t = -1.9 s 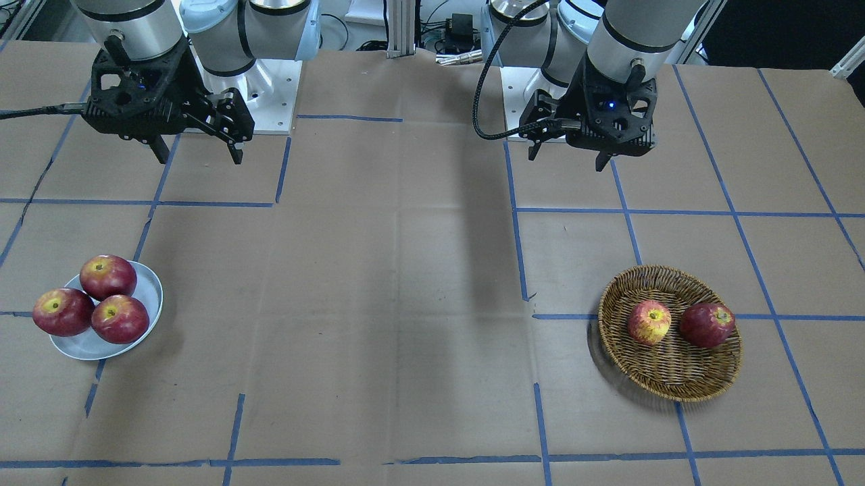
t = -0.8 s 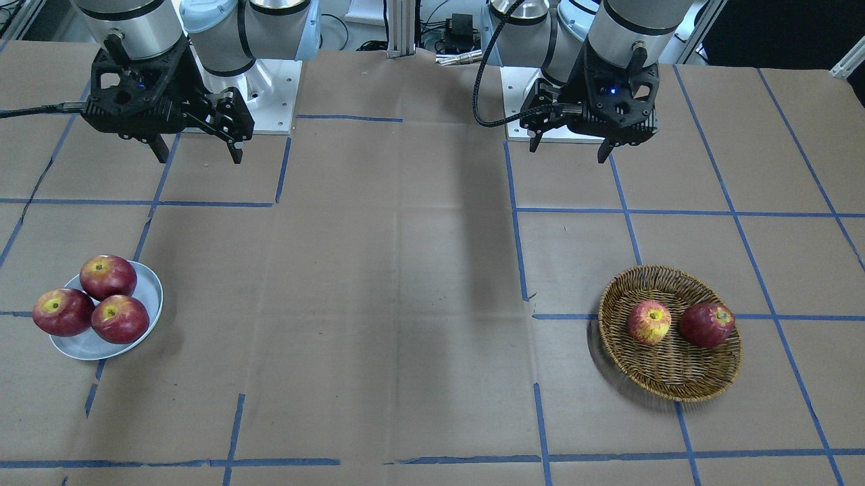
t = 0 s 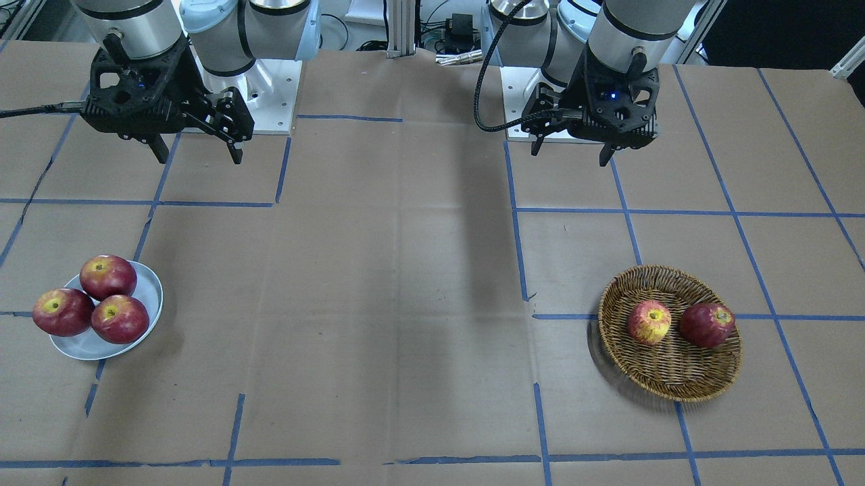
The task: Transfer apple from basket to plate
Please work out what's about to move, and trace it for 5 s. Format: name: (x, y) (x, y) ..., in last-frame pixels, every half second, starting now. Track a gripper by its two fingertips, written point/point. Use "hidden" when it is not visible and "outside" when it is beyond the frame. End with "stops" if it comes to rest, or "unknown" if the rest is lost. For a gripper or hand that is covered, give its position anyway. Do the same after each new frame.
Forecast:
red-yellow apple: (650, 321) (650, 321) (650, 321) (650, 321) (650, 321) (650, 321) (650, 321) (650, 321) (650, 321) (589, 317) (513, 311)
robot's left gripper: (598, 162)/(536, 152) (608, 188)/(546, 179) (655, 258)/(595, 245) (678, 311)/(624, 294) (684, 329)/(633, 309) (684, 338)/(634, 321) (674, 337)/(626, 321) (662, 330)/(617, 315) (654, 328)/(625, 319) (649, 323)/(621, 318) (557, 308)/(528, 306)

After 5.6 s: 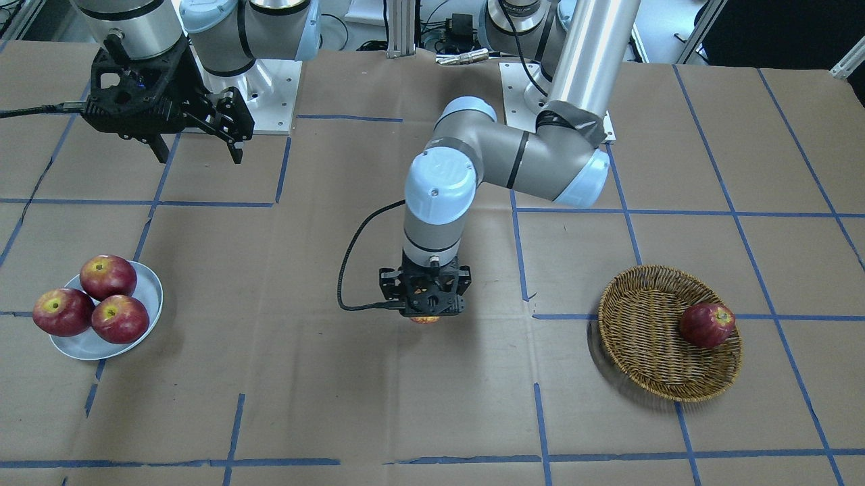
red-yellow apple: (424, 304) (413, 304) (402, 305) (393, 305) stops
robot's left gripper: (435, 304)/(406, 305) (405, 306)/(378, 307) (403, 309)/(376, 310) (411, 308)/(371, 310) (420, 296)/(368, 298) (473, 237)/(413, 236) (543, 171)/(480, 164) (570, 147)/(507, 138) (584, 145)/(522, 133) (605, 151)/(544, 139) (604, 151)/(543, 140)
robot's right gripper: (237, 160)/(170, 159) (237, 160)/(170, 159) (237, 160)/(170, 159) (237, 160)/(170, 160) (237, 160)/(170, 160) (237, 160)/(169, 160) (253, 176)/(188, 173) (346, 232)/(286, 229) (404, 283)/(351, 279) (420, 308)/(371, 304) (414, 310)/(372, 307)

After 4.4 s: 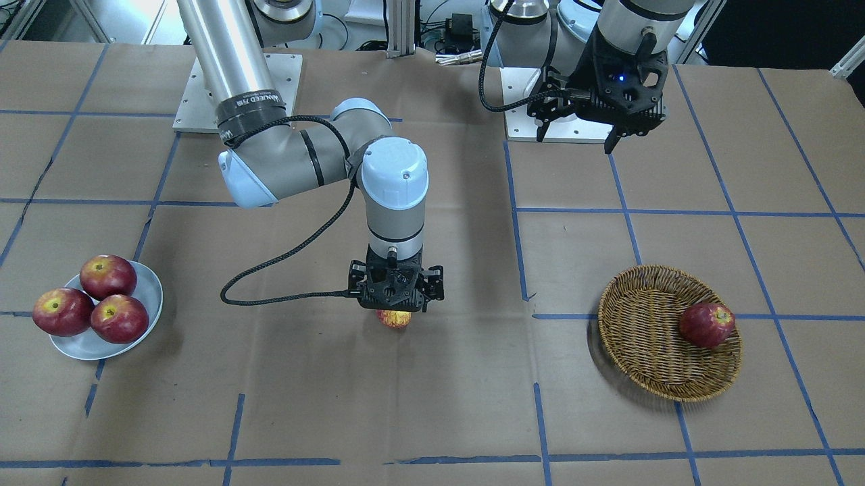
red-yellow apple: (393, 305) (393, 305) (388, 305) (331, 298) (243, 287) (125, 273) (79, 273) (70, 277) (75, 282) stops
robot's right gripper: (420, 304)/(370, 301) (416, 309)/(371, 305) (408, 314)/(375, 312) (382, 310)/(347, 308) (262, 286)/(222, 285) (148, 274)/(107, 275) (96, 274)/(55, 278) (99, 286)/(60, 290) (105, 290)/(63, 295) (104, 292)/(44, 298) (126, 285)/(57, 295)

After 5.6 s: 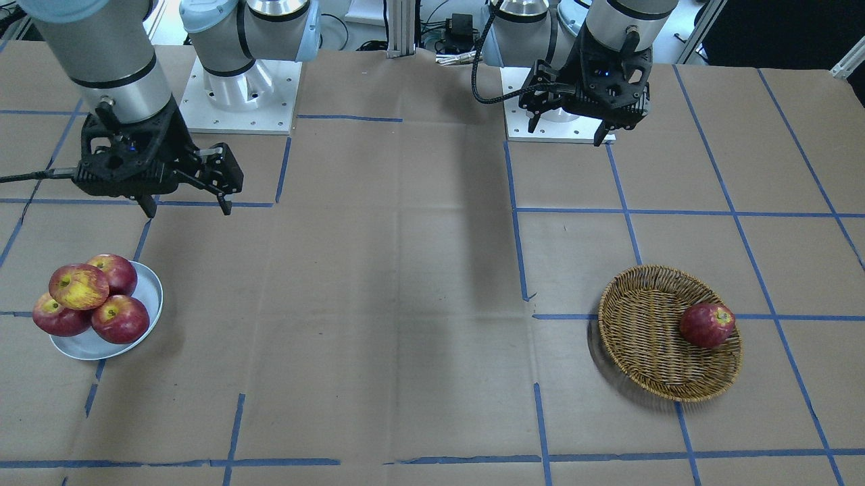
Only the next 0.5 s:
robot's right gripper: (223, 213)/(154, 216) (236, 177)/(166, 179)

